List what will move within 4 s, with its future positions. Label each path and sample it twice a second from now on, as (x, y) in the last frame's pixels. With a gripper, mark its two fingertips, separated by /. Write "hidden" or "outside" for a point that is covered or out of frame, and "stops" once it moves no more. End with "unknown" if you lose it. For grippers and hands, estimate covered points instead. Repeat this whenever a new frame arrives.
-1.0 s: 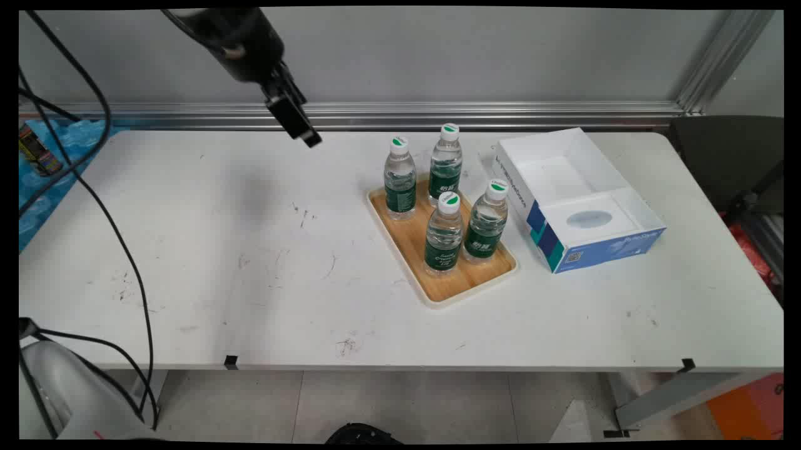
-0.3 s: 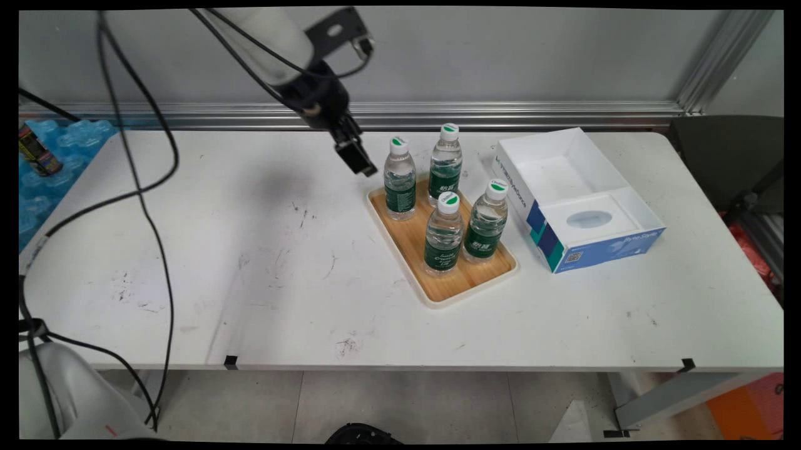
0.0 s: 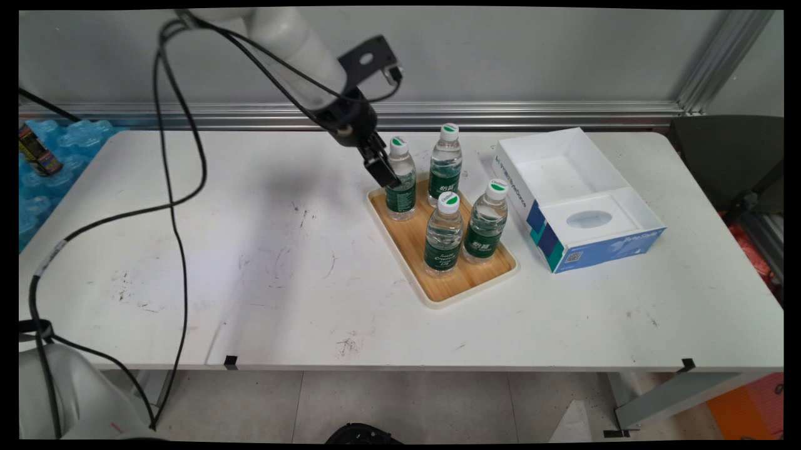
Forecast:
water bottle with green label: (399, 181) (399, 181) (403, 176) (404, 160) (415, 133) (437, 96) (483, 71) (536, 71) (562, 91)
black robot gripper: (394, 185)/(383, 146) (406, 192)/(393, 154) (407, 188)/(399, 164) (409, 171)/(402, 148) (420, 144)/(412, 121) (445, 108)/(435, 84) (494, 78)/(482, 56) (550, 79)/(542, 57) (577, 100)/(570, 77)

